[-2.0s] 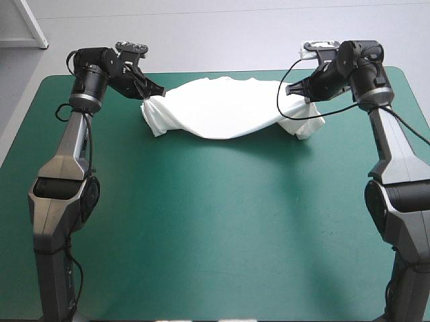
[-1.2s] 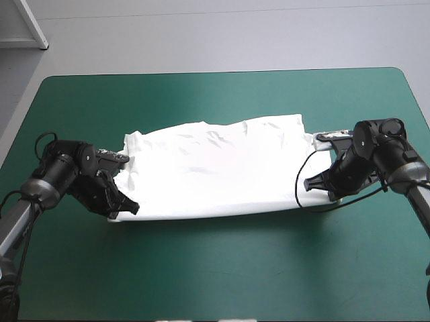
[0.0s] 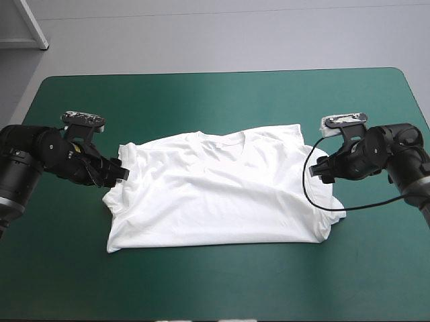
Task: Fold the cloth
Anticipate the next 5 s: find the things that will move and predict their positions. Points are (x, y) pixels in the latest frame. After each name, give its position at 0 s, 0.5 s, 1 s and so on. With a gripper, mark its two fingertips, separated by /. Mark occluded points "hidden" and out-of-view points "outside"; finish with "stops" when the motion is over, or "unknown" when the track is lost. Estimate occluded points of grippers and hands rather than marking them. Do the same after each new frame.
white t-shirt: (220, 190) (220, 190) (220, 190) (217, 190) (215, 190) (214, 190) (214, 190) (214, 190) (214, 190) (214, 190) (214, 183)
left gripper: (111, 187)/(120, 171) (111, 187)/(120, 170) (111, 187)/(120, 170) (111, 188)/(120, 171) (111, 188)/(120, 171) (111, 188)/(120, 171) (115, 230)/(123, 213) (120, 249)/(127, 233) (121, 247)/(125, 239) (122, 246)/(124, 242) (122, 228)/(125, 224)
right gripper: (327, 183)/(319, 162) (323, 182)/(319, 165) (323, 175)/(321, 168) (294, 175)/(292, 170) (274, 181)/(270, 172) (280, 199)/(270, 180) (301, 224)/(291, 204) (308, 237)/(298, 219) (304, 237)/(297, 221) (305, 235)/(299, 225) (308, 215)/(304, 211)

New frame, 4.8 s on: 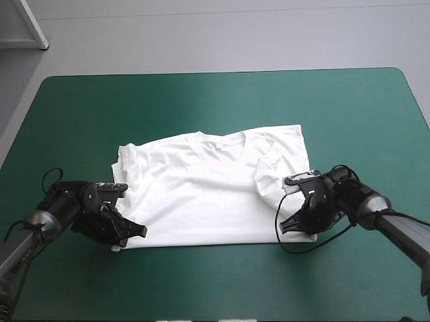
white t-shirt: (214, 190) (214, 172) (215, 155) (214, 152) (214, 153) (214, 153) (214, 153) (214, 153) (213, 152) (211, 151) (203, 145)
left gripper: (122, 246)/(124, 242) (123, 198)/(126, 195) (125, 151)/(129, 148) (128, 145)/(132, 143) (131, 115)/(141, 113) (161, 126)/(170, 124) (199, 151)/(203, 149) (206, 155)/(209, 153) stops
right gripper: (308, 233)/(305, 229) (307, 186)/(303, 183) (305, 139)/(301, 136) (292, 134)/(288, 132) (288, 124)/(282, 112) (291, 130)/(287, 115) (295, 142)/(293, 126) (287, 143)/(288, 126) (278, 143)/(280, 128) (273, 140)/(272, 134) (255, 121)/(255, 116)

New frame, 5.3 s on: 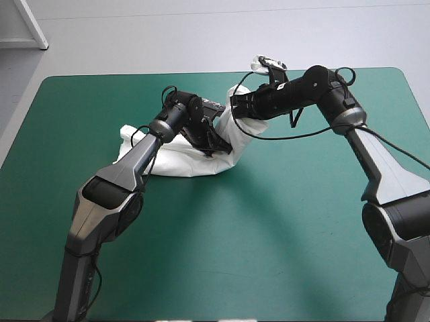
white t-shirt: (195, 142) (194, 141) (166, 138) (157, 147) (142, 153) (141, 154) (140, 154) (155, 148) (217, 124) (291, 102) (322, 98)
left gripper: (208, 156)/(211, 154) (153, 132)/(157, 130) (85, 229)/(90, 225) (70, 263)/(77, 249) (74, 260)/(81, 248) stops
right gripper: (234, 114)/(234, 109) (228, 109)/(227, 104) (174, 113)/(174, 108) (131, 130)/(130, 125) (139, 136)/(137, 127) (155, 146)/(154, 139) (172, 156)/(171, 150) (199, 151)/(196, 147) (262, 126)/(260, 122) (334, 110)/(332, 106) (363, 108)/(361, 105)

